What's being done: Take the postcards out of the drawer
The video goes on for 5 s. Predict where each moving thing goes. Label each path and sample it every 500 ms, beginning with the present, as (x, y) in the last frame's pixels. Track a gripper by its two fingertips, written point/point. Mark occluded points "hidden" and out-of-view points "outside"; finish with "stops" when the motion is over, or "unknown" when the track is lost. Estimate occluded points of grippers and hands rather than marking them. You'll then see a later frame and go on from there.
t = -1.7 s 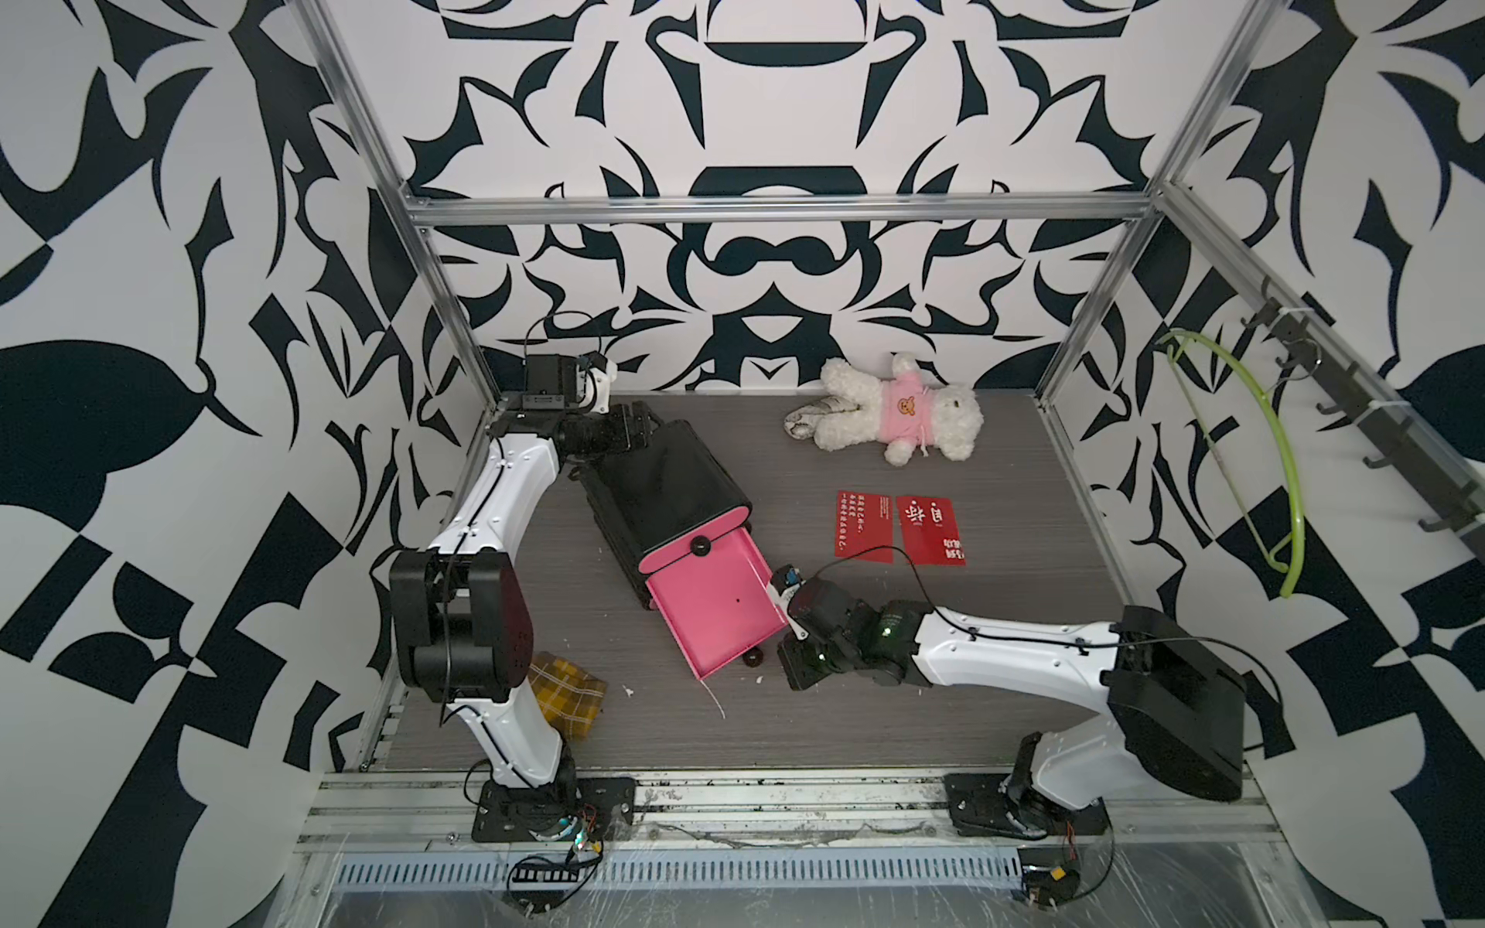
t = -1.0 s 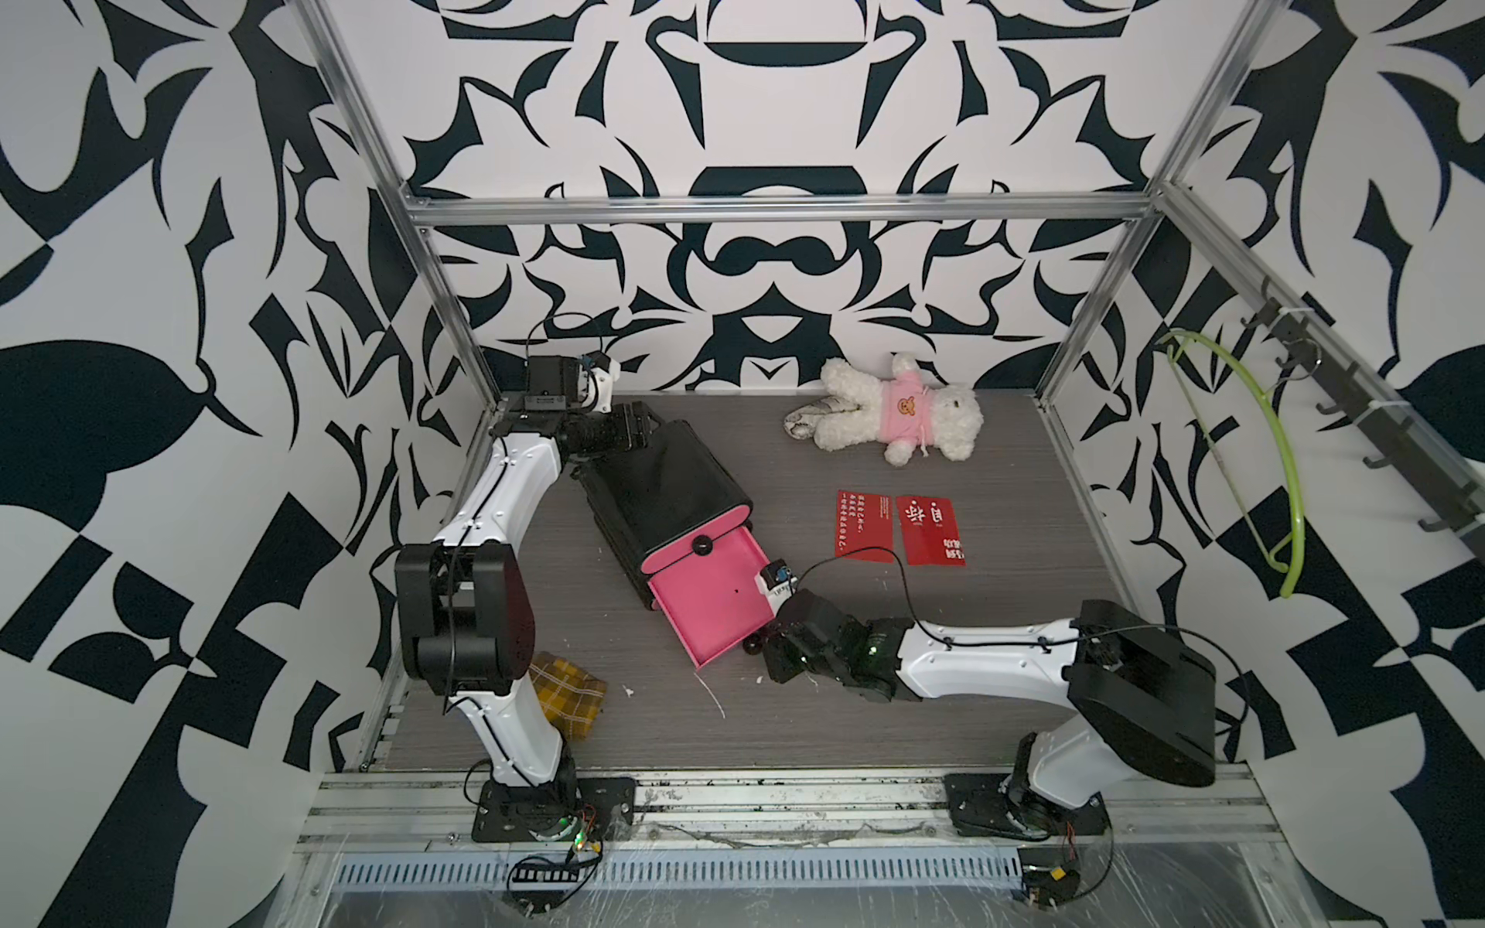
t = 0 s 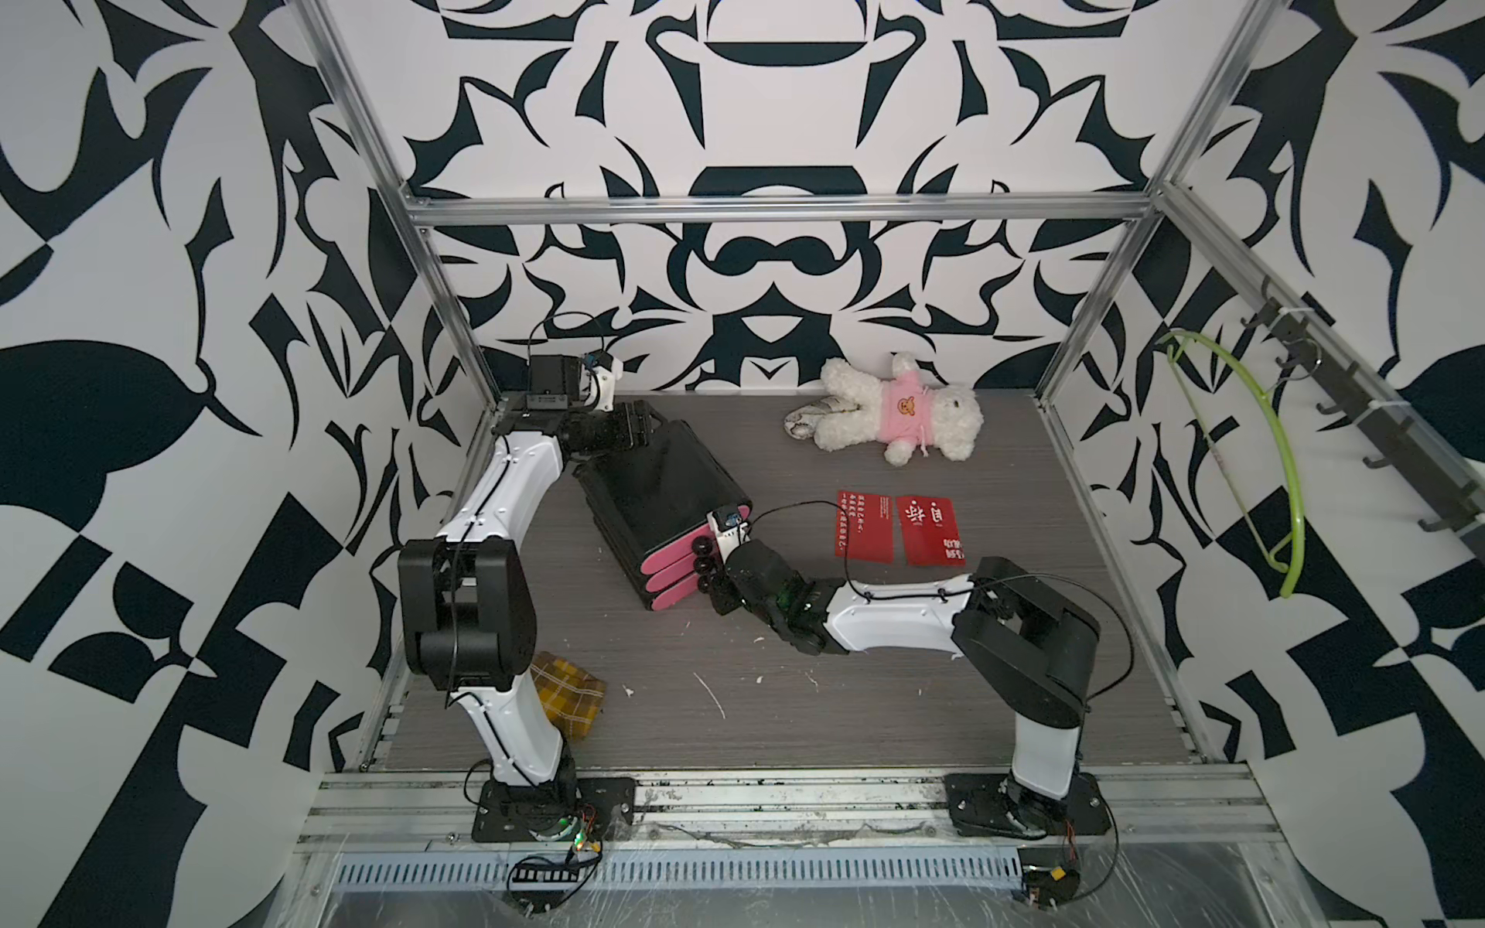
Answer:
pink drawer with black knob: (673, 541) (675, 541) (683, 542) (684, 543) (684, 543) (698, 550) (736, 574) (758, 587) stops
cream postcard with red print: hidden hidden hidden hidden hidden (708, 561) (743, 576) (763, 586) stops
right gripper: (708, 582)/(708, 573) (716, 586)/(716, 575) (728, 591)/(736, 577) (729, 586)/(740, 572) (727, 583)/(736, 571) (739, 593)/(747, 582) (776, 615)/(783, 603) (799, 625)/(806, 613) (812, 614)/(816, 599) (789, 587)/(787, 571) (767, 588)/(765, 574)

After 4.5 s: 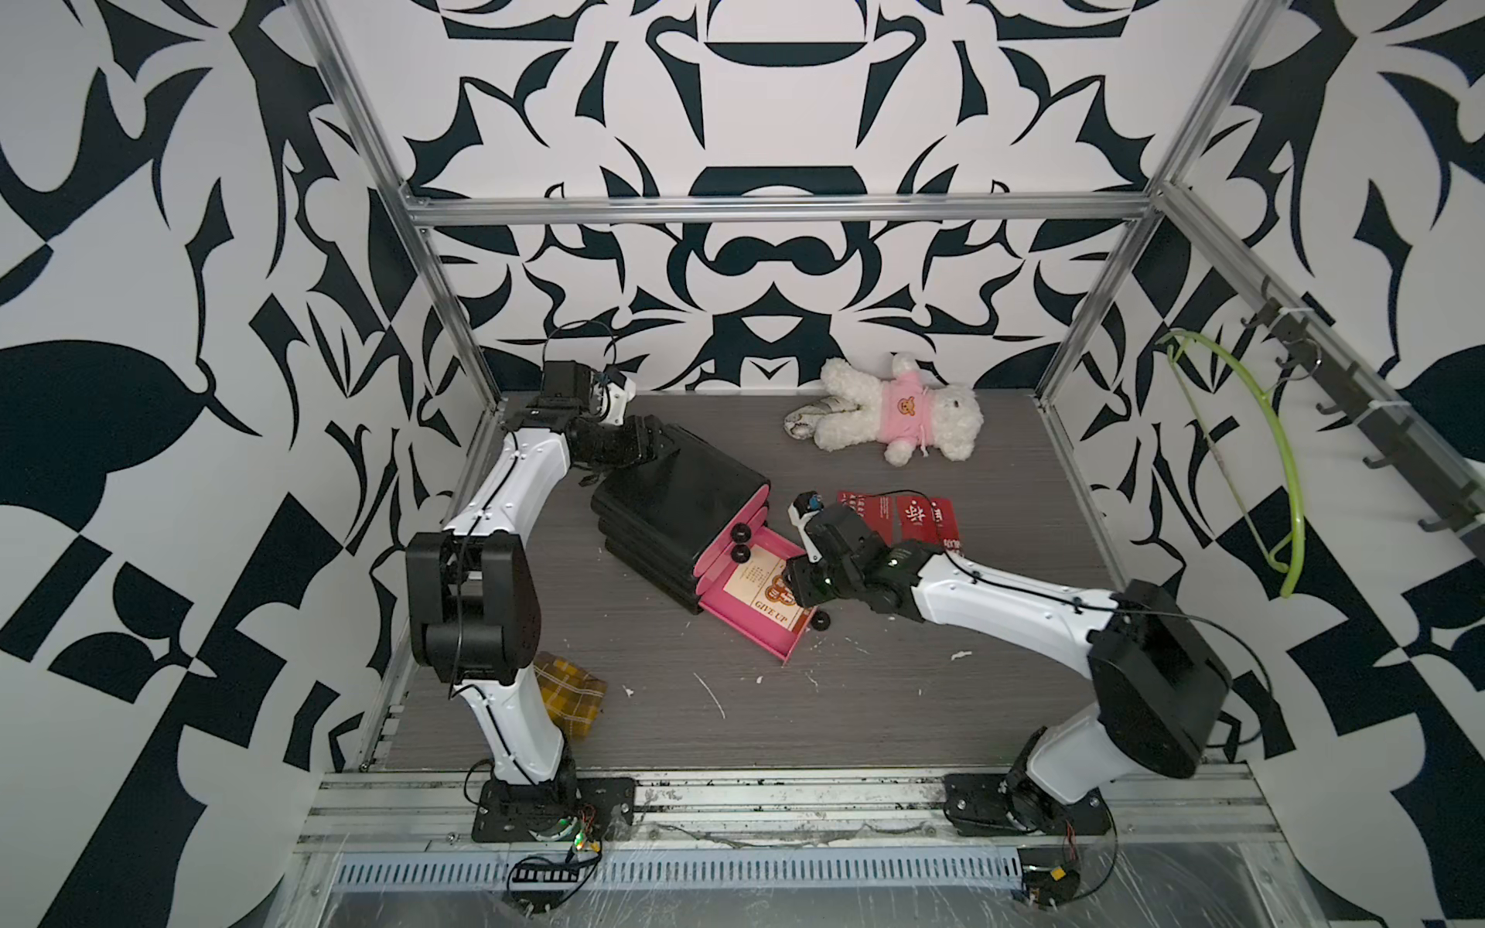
cream postcard with red print: (773, 587) (771, 588) (769, 590) (768, 592) (766, 593) (762, 598) (758, 601) (756, 599) (755, 600) (744, 603) (740, 603)
right gripper: (789, 587)/(787, 571) (767, 588)/(765, 574) (758, 586)/(754, 571) (766, 582)/(761, 566) (768, 584)/(763, 568) (763, 583)/(757, 568) (761, 580)/(754, 565) (767, 581)/(760, 567) (750, 584)/(748, 572) (733, 593)/(735, 581) (721, 596)/(725, 586)

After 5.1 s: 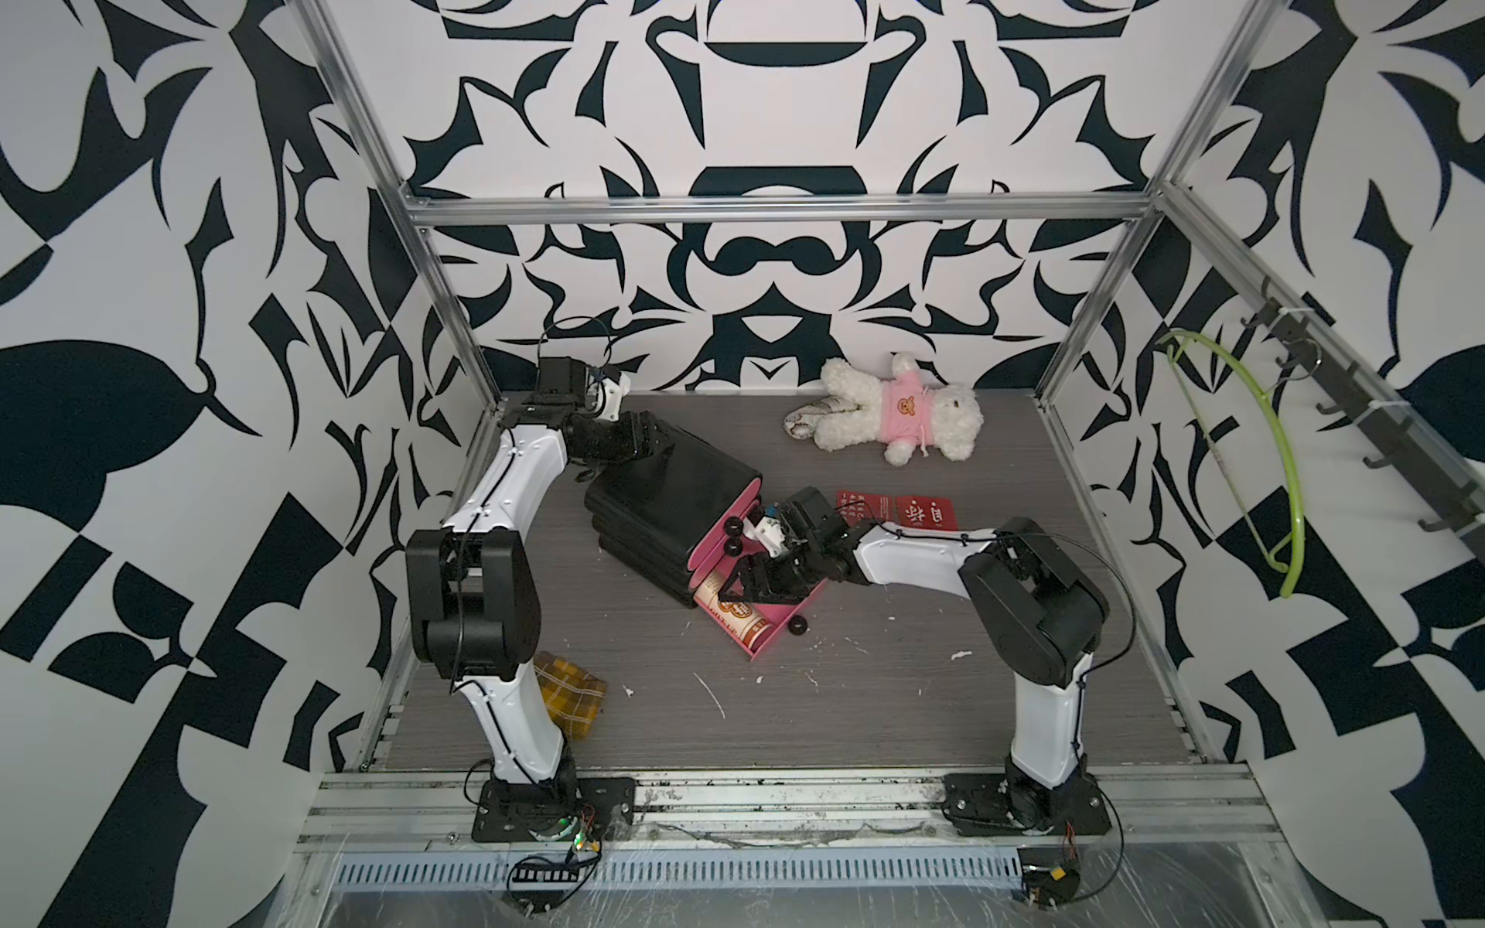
cream postcard with red print: (740, 603) (740, 603) (740, 603) (741, 600) (755, 597) (781, 614) (828, 597) (848, 562) (844, 483) (830, 454) (822, 449)
left gripper: (671, 432)/(661, 457) (671, 432)/(661, 457) (671, 432)/(661, 457) (671, 432)/(661, 457) (671, 432)/(661, 457) (671, 432)/(661, 457) (671, 436)/(661, 461) (668, 406)/(663, 429) (749, 438)/(742, 463) (787, 442)/(778, 462) (803, 437)/(797, 449)
right gripper: (719, 596)/(724, 587) (723, 603)/(727, 592) (724, 604)/(729, 595) (729, 595)/(731, 590) (748, 590)/(750, 586) (774, 607)/(777, 602) (820, 592)/(822, 588) (841, 559)/(841, 554) (840, 484)/(840, 479) (830, 455)/(830, 450) (822, 449)/(822, 444)

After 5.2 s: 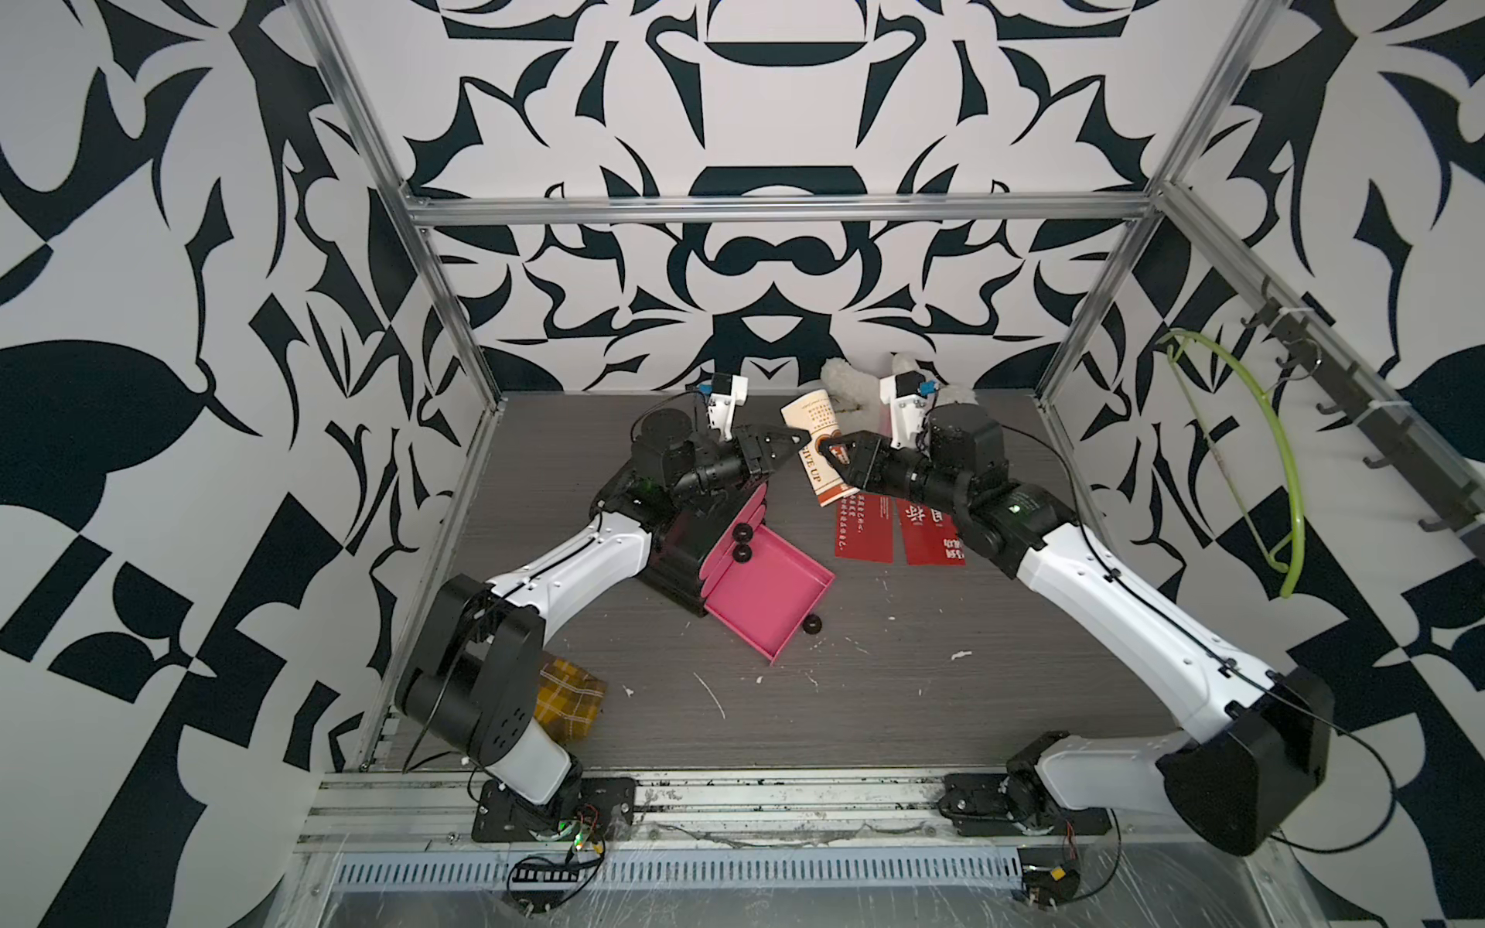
cream postcard with red print: (819, 448) (811, 447) (798, 445) (802, 462) (801, 464) (851, 510) (882, 578) (881, 629) stops
left gripper: (810, 434)/(805, 443) (800, 430)/(799, 436) (787, 425)/(787, 432) (788, 437)/(788, 444) (783, 438)/(783, 447) (746, 436)/(740, 460) (718, 436)/(708, 472) (712, 438)/(703, 476) (711, 433)/(702, 468) (686, 425)/(680, 456) (660, 435)/(654, 462)
right gripper: (819, 448)/(819, 443) (826, 453)/(824, 440) (835, 457)/(831, 438) (813, 453)/(813, 445) (808, 451)/(808, 445) (852, 496)/(852, 491) (880, 564)/(880, 560) (880, 615)/(880, 610) (894, 612)/(895, 600) (905, 601)/(906, 582) (870, 609)/(869, 593)

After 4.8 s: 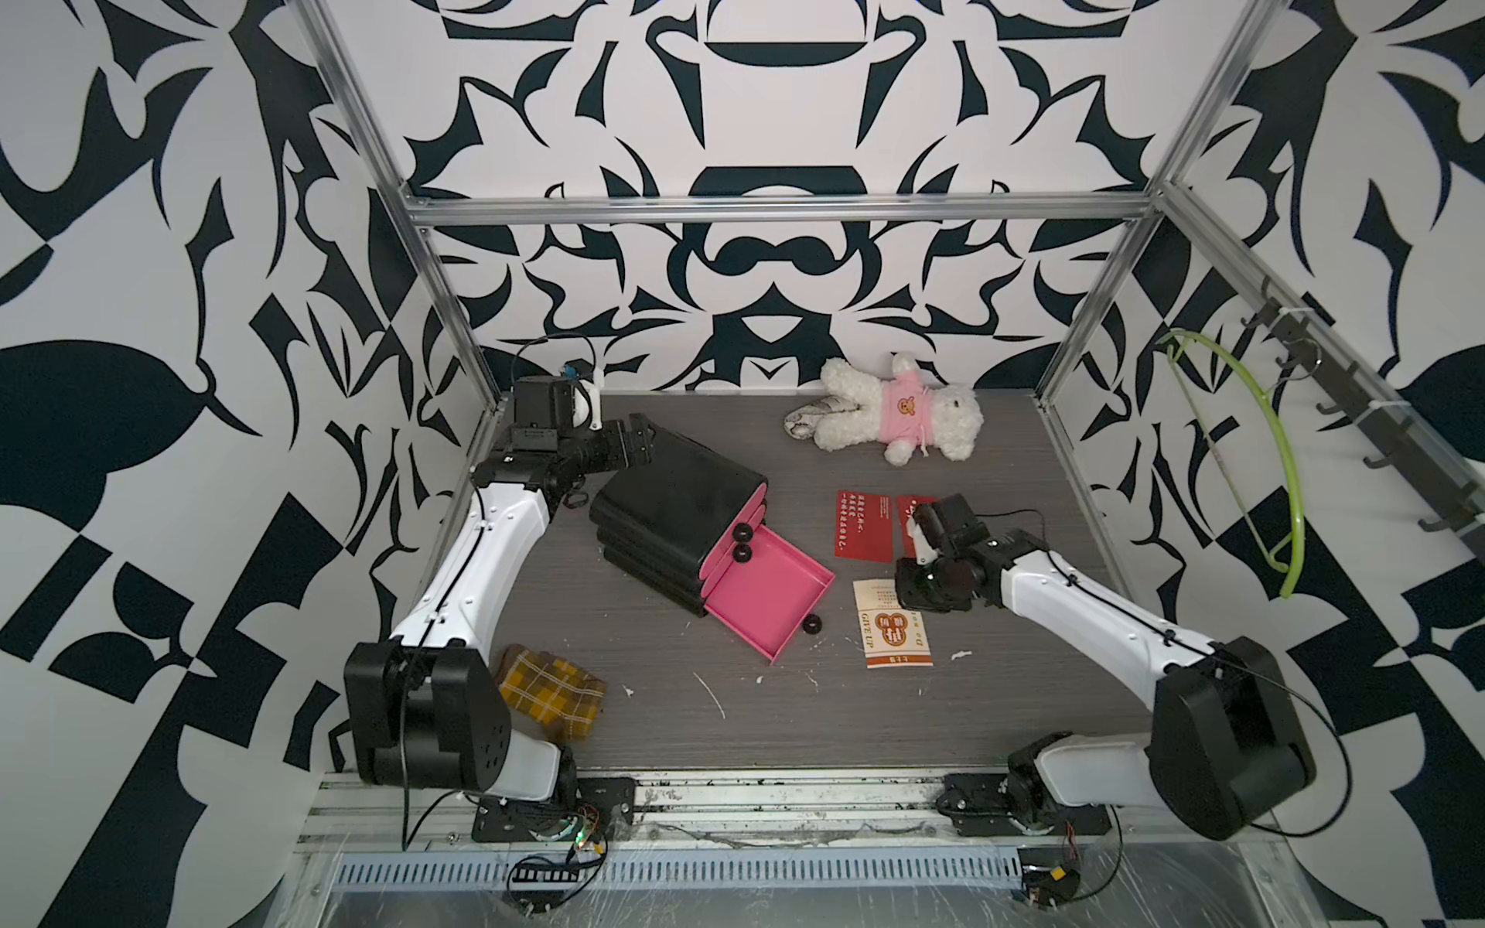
pink drawer with black knob: (768, 592) (768, 592) (752, 580) (722, 564) (726, 566) (712, 557) (695, 547) (691, 545) (691, 545) (691, 545) (712, 535)
left gripper: (654, 427)/(650, 455) (668, 448)/(661, 473) (673, 450)/(666, 476) (677, 452)/(668, 476) (677, 452)/(668, 476) (677, 450)/(667, 475) (675, 448)/(666, 474) (675, 448)/(666, 473) (590, 432)/(598, 467) (591, 506)/(599, 537) (622, 537)/(625, 566)
right gripper: (898, 601)/(898, 582) (828, 622)/(826, 608) (805, 603)/(805, 589) (773, 578)/(773, 564) (784, 571)/(782, 557) (770, 569)/(768, 556) (753, 567)/(753, 555) (759, 564)/(758, 553) (847, 529)/(844, 508) (936, 558)/(937, 537) (939, 568)/(939, 547)

